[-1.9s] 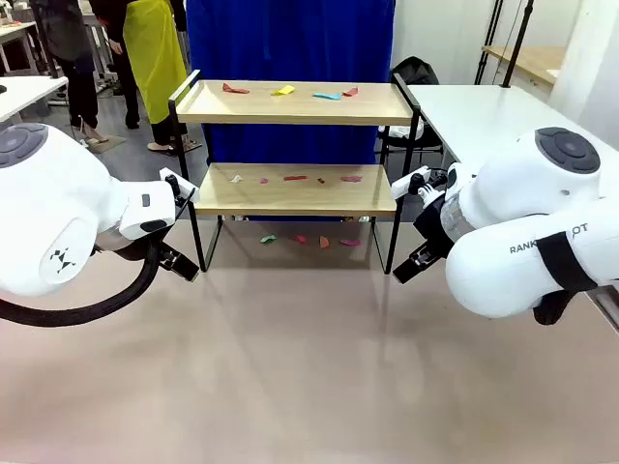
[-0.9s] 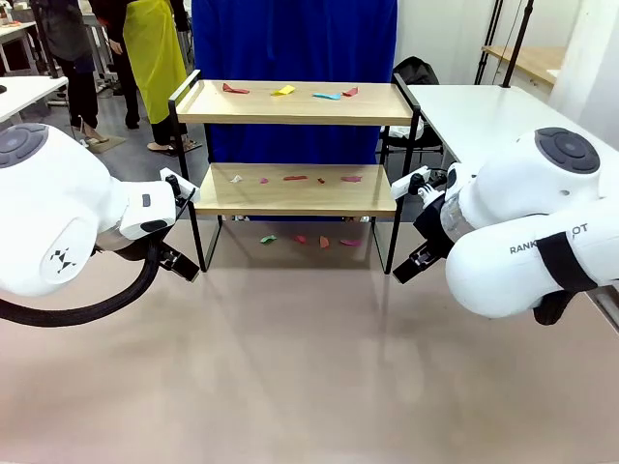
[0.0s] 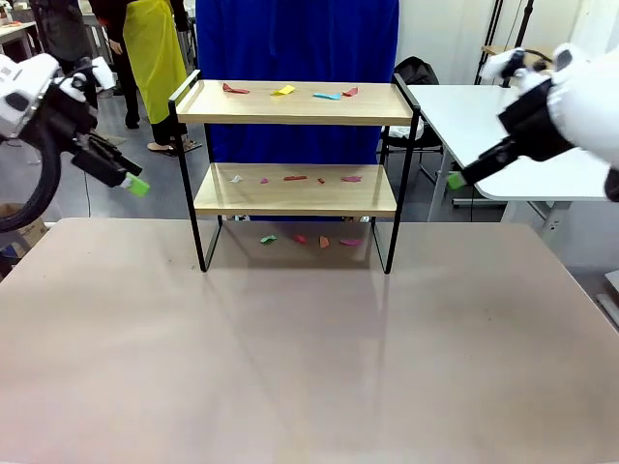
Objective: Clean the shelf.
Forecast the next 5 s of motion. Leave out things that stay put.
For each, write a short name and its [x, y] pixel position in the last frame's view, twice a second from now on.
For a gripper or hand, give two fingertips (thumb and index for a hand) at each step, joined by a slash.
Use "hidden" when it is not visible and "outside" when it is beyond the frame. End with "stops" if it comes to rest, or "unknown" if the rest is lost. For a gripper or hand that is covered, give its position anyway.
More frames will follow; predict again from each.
robot's left gripper: [147, 193]/[141, 174] [123, 207]/[130, 188] [125, 206]/[132, 187] [116, 205]/[127, 184] [112, 196]/[125, 172] [116, 194]/[124, 168] [122, 197]/[127, 175] [115, 191]/[122, 169] [100, 173]/[107, 150] stops
robot's right gripper: [478, 164]/[447, 182] [512, 178]/[500, 196] [508, 177]/[492, 196] [518, 177]/[508, 196] [524, 168]/[523, 186] [529, 168]/[527, 186] [531, 172]/[527, 188] [529, 156]/[526, 173] [531, 146]/[528, 163] stops

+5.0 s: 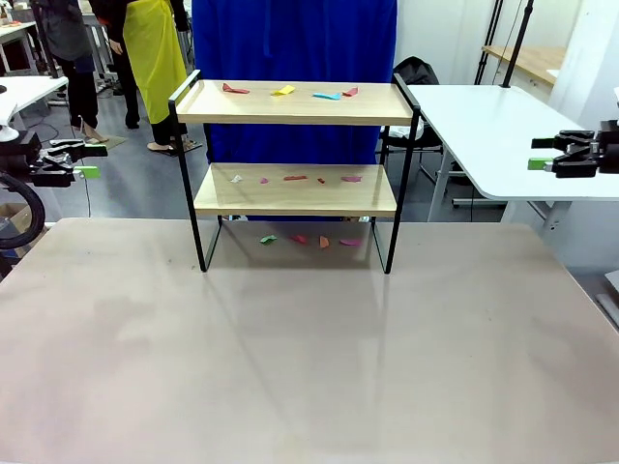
turquoise microfiber duster: hidden [203, 148] [179, 151] [178, 149] [177, 147] [175, 147] stops
hand on the left: outside [191, 141]/[181, 147] [159, 152]/[149, 163] [160, 149]/[150, 161] [158, 146]/[148, 160] stops
robot's left gripper: [100, 173]/[107, 151] [100, 173]/[107, 151] [100, 173]/[107, 151] [100, 173]/[107, 151] [100, 173]/[107, 151] [99, 172]/[107, 150] [64, 97]/[63, 83] [45, 85]/[24, 69] [75, 130]/[41, 121] [80, 126]/[45, 115] [136, 146]/[94, 135]

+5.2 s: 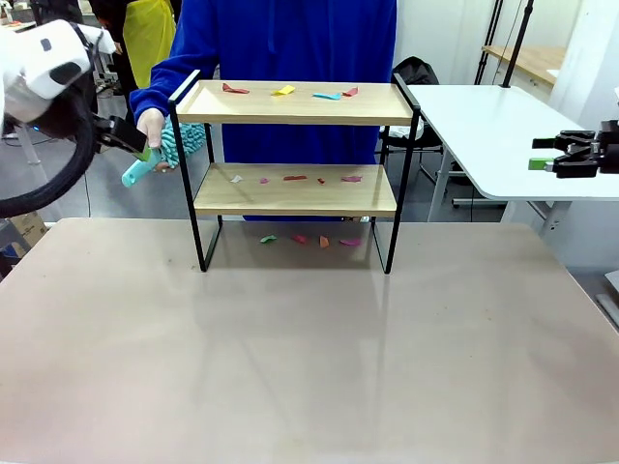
turquoise microfiber duster: [171, 147] [171, 148] [170, 148] [174, 149] [175, 150] [167, 151] [143, 154] [81, 174] [64, 223] [70, 263] [75, 295]
hand on the left: [154, 147]/[144, 160] [155, 149]/[144, 160] [153, 149]/[143, 161] [157, 150]/[147, 163] [156, 148]/[148, 164] [165, 158]/[159, 172] [181, 175]/[175, 182] outside outside outside outside
robot's left gripper: [145, 156]/[102, 146] [156, 178]/[112, 169] [142, 174]/[132, 172] [143, 178]/[134, 177] [135, 176]/[129, 176] [140, 177]/[134, 176] [92, 172]/[86, 170] outside outside outside outside

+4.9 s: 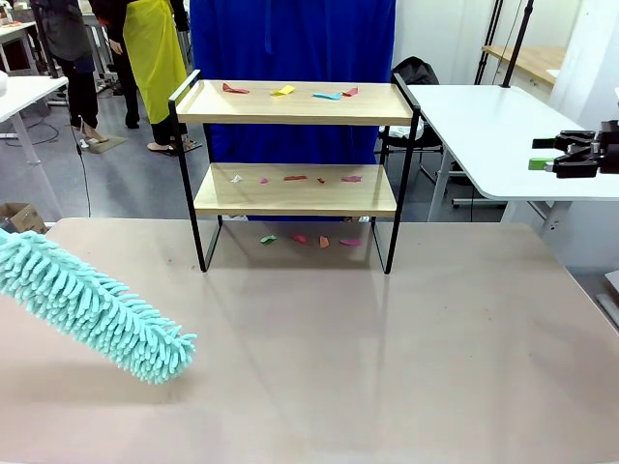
turquoise microfiber duster: [75, 295] [75, 295] [75, 295] [75, 295] [80, 290] [134, 247] [221, 165] [284, 95] [346, 24] [372, 32] [387, 29]
hand on the left: outside [270, 122]/[262, 131] [278, 86]/[269, 92] [281, 80]/[272, 84] [282, 80]/[273, 84] [280, 80]/[272, 84] outside outside outside outside outside
robot's left gripper: outside outside outside outside outside outside [119, 74]/[119, 72] [270, 24]/[261, 25] [268, 22]/[259, 23] [341, 42]/[330, 43] [390, 43]/[379, 46]

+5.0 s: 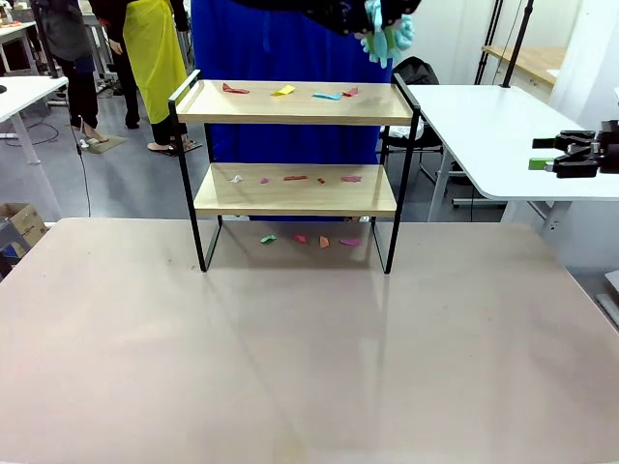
turquoise microfiber duster: [387, 29] [391, 57] [394, 79] [378, 79] [301, 77] [224, 77] [190, 76] [195, 47] [198, 84] [196, 168] [193, 253]
red paper scrap: [234, 89] [234, 89] [234, 89] [234, 89] [226, 90] [205, 113] [210, 163] [211, 173] stops
yellow paper scrap: [283, 91] [283, 91] [283, 91] [283, 91] [261, 91] [199, 130] [185, 228] [182, 247] stops
light blue paper scrap: [327, 96] [327, 96] [327, 96] [327, 96] hidden hidden [169, 228] stops
pink paper scrap: [351, 92] [351, 92] [351, 92] [351, 92] hidden hidden [211, 225] stops
robot's left gripper: [390, 43]/[379, 46] [410, 81]/[400, 85] [409, 113]/[400, 116] [400, 113]/[390, 116] [308, 112]/[300, 112] [183, 112]/[173, 110] [164, 111]/[154, 108] [175, 91]/[165, 88] [172, 8]/[162, 7] [125, 66]/[122, 62] [106, 188]/[109, 181]

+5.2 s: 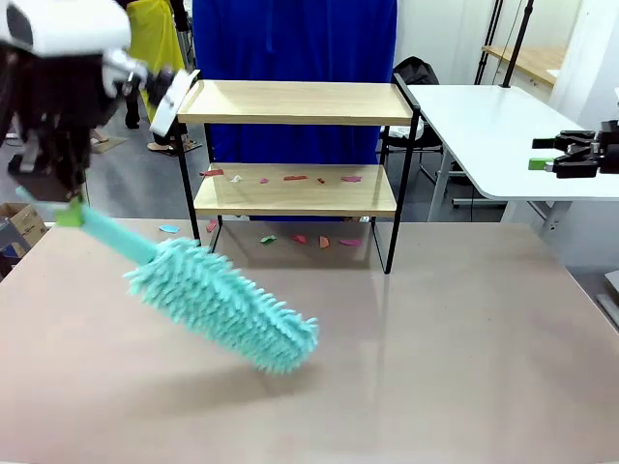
turquoise microfiber duster: [192, 287] [182, 295] [172, 302] [162, 309] [162, 309] [162, 309] [162, 309] [187, 304] [305, 272] [320, 242] [335, 213]
hand on the right: outside outside outside outside [323, 156]/[327, 166] [325, 159]/[325, 170] [326, 161]/[324, 173] [327, 159]/[326, 170] [331, 148]/[335, 155] outside outside
robot's left gripper: [75, 222]/[79, 215] [46, 248]/[51, 242] [50, 245]/[55, 239] [50, 245]/[55, 239] [50, 245]/[55, 239] [50, 245]/[55, 239] [50, 245]/[55, 239] [66, 252]/[70, 246] [187, 258]/[185, 255] [248, 237]/[240, 236] [258, 239]/[250, 238]

